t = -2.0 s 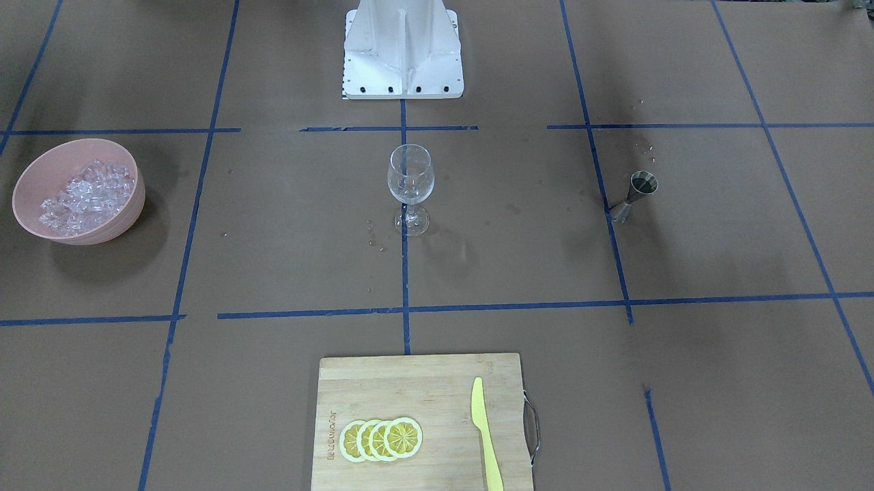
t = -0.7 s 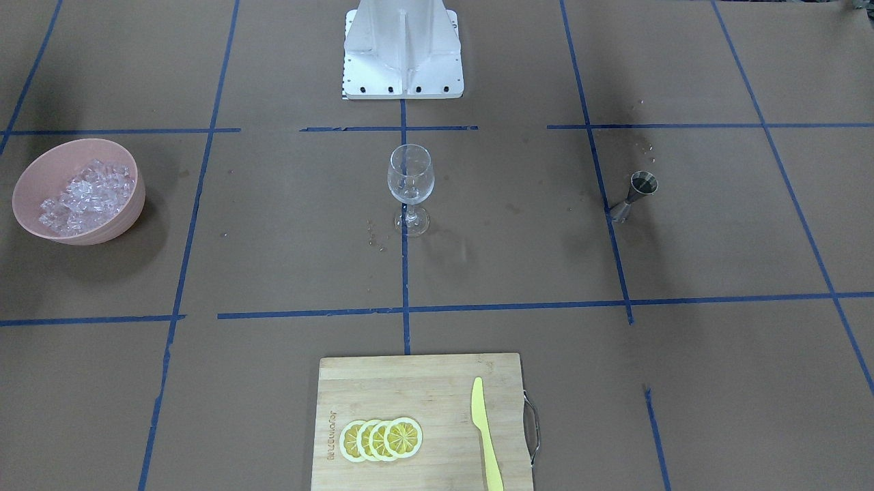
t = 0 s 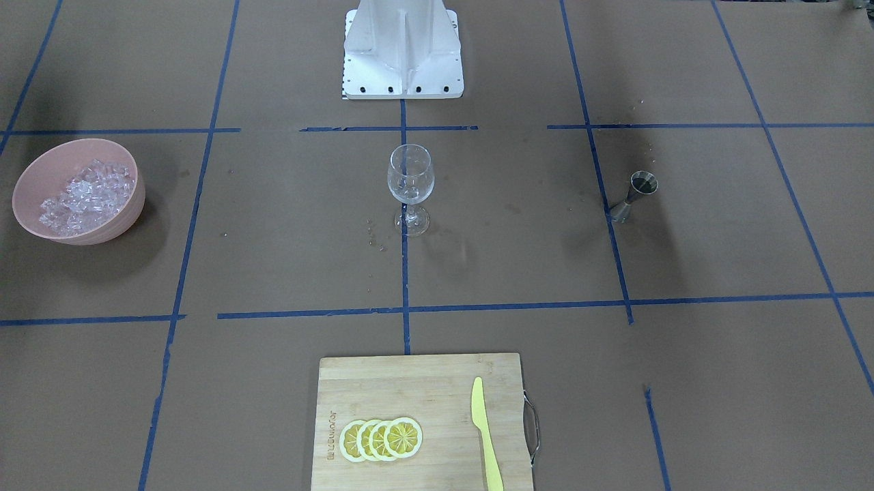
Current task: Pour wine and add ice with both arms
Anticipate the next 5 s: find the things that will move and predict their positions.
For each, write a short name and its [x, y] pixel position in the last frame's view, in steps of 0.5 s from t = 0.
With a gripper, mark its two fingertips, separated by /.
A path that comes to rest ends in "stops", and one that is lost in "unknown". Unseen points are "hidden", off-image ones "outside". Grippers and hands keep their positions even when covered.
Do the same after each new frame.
robot's left gripper: outside [845, 210]/[783, 183] [738, 218]/[682, 197] [693, 204]/[642, 193] [674, 195]/[625, 188] [667, 196]/[620, 191] [662, 201]/[619, 196] [644, 205]/[627, 203] [643, 205]/[626, 204] [642, 206]/[625, 204] [636, 205]/[623, 203]

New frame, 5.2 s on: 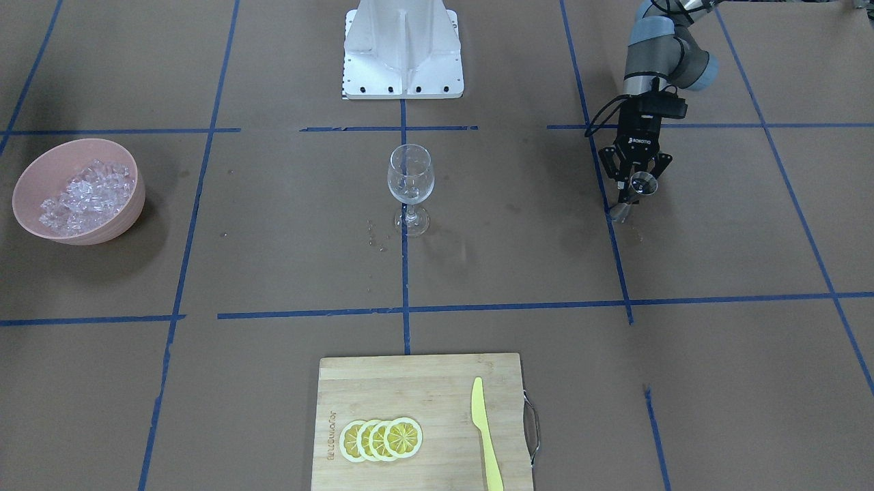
steel jigger: [632, 198] [622, 188] [612, 177] [584, 168] [539, 165] [496, 169] [457, 172] [454, 172] [453, 168] stops
robot's left gripper: [633, 204]/[623, 203] [630, 201]/[619, 199] [620, 187]/[609, 185] [590, 180]/[578, 177] [538, 173]/[526, 169] [479, 177]/[468, 175] [467, 182]/[459, 181] [463, 179]/[457, 179] [458, 173]/[453, 175] [462, 170]/[459, 174] [462, 167]/[461, 172]

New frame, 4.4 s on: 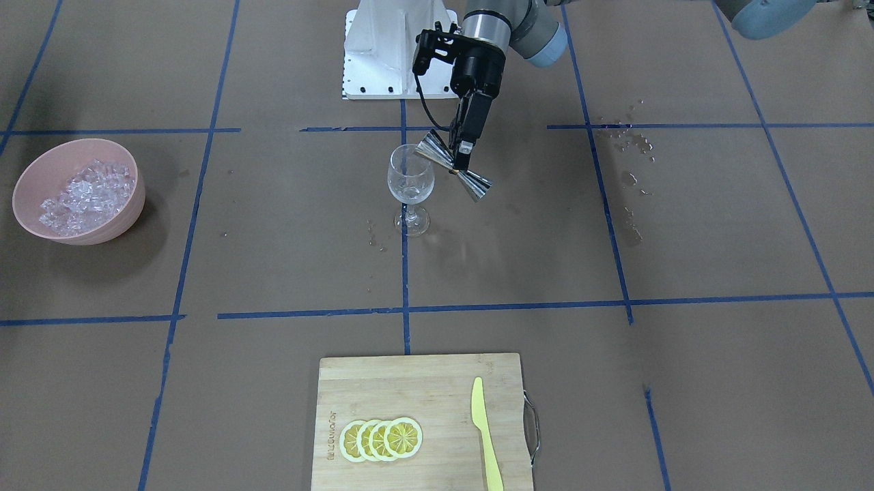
steel jigger: [452, 165] [450, 162] [449, 160] [454, 157] [466, 154] [478, 152] [545, 168] [615, 187] [655, 198] [650, 200] [645, 201]
robot's left gripper: [461, 171]/[458, 174] [462, 168]/[461, 173] [455, 163]/[456, 167] [456, 157]/[457, 163] [471, 145]/[467, 151] [488, 160]/[479, 160] [543, 182]/[532, 180] [622, 202]/[610, 198] [669, 212]/[658, 209] [665, 217]/[655, 215] [645, 211]/[635, 209]

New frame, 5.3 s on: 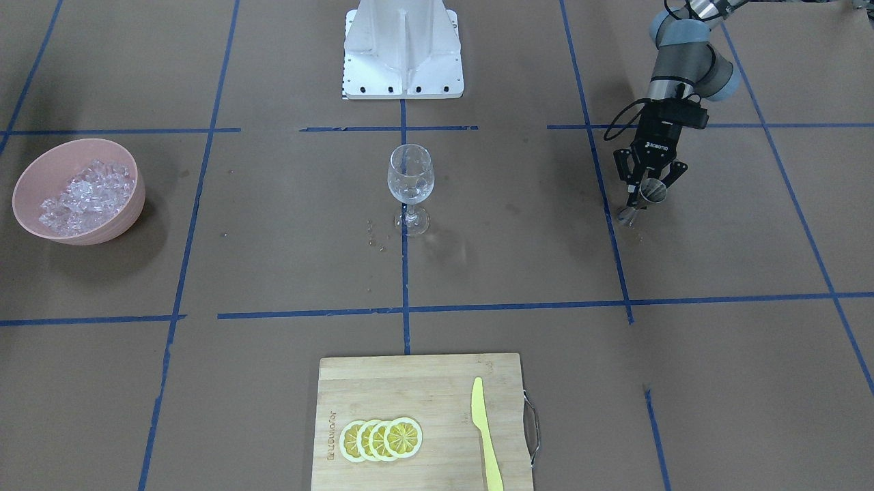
robot's left gripper: [641, 209]/[631, 207] [637, 207]/[626, 205] [660, 205]/[623, 196] [680, 193]/[632, 184] [700, 197]/[648, 186] [808, 233]/[741, 217] outside outside outside stops
robot's right gripper: outside outside outside outside outside outside outside outside outside [33, 183]/outside [84, 175]/[39, 182]

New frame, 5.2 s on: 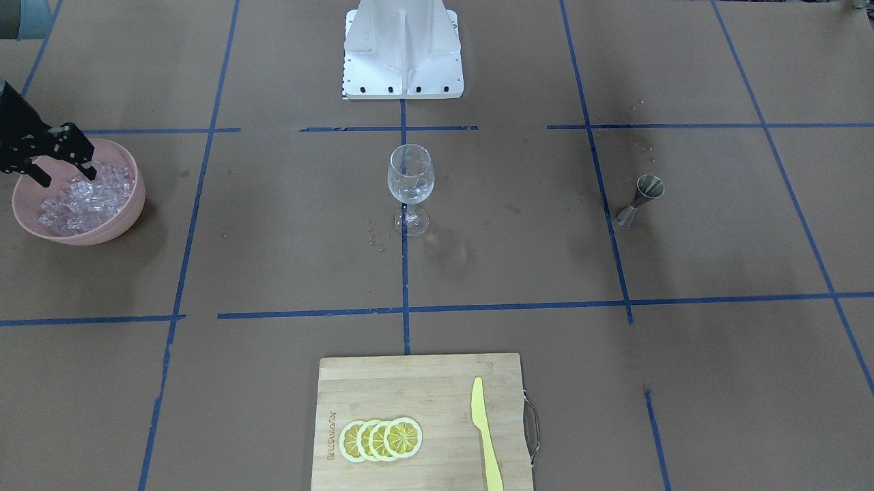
clear ice cube: [90, 183] [90, 183] [90, 183] [106, 180] [194, 165] [281, 150] [345, 146] [369, 160] [392, 174] [410, 184] [410, 184]
robot's right gripper: [94, 178]/[52, 185] [99, 185]/[61, 192] [100, 188]/[76, 193] [108, 180]/[94, 185] [157, 173]/[141, 178] [271, 150]/[254, 154] [383, 140]/[366, 142] [424, 139]/[408, 140] [427, 144]/[401, 146] [436, 141]/[379, 144] [359, 166]/[299, 171]

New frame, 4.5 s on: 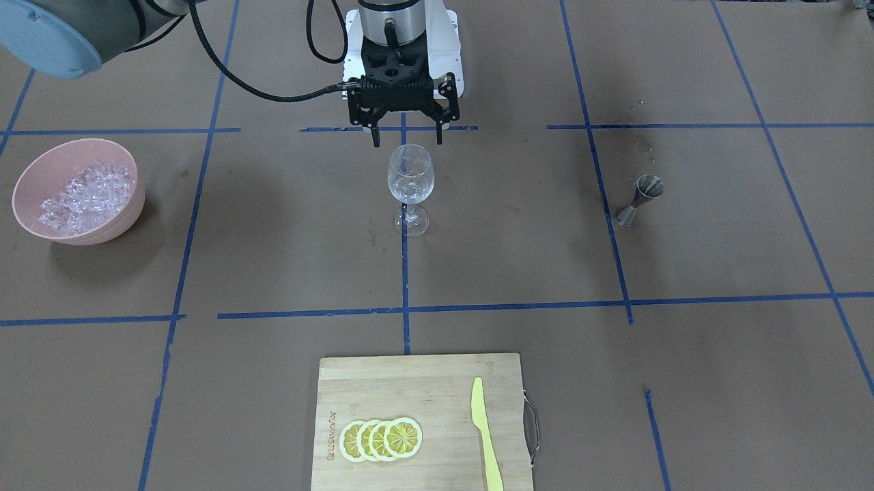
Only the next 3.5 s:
robot's right gripper: [435, 141]/[379, 144] [358, 166]/[298, 171] [185, 205]/[117, 215] [14, 201]/outside outside outside stops

